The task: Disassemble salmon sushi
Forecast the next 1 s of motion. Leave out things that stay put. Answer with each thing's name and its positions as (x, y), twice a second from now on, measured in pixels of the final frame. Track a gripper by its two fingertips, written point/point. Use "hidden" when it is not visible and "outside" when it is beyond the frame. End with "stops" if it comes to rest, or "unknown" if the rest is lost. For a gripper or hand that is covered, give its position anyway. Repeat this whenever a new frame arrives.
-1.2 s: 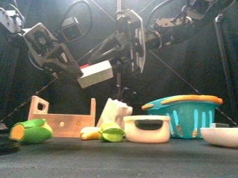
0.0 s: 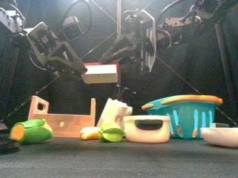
white wooden rice block: (100, 74) (101, 73) (96, 82)
red toy salmon slice: (102, 68) (104, 67) (108, 64)
left gripper: (86, 71)/(83, 78) (87, 69)/(84, 78) (82, 77)/(79, 84)
right gripper: (100, 62)/(103, 71) (104, 61)/(106, 69) (108, 58)/(111, 67)

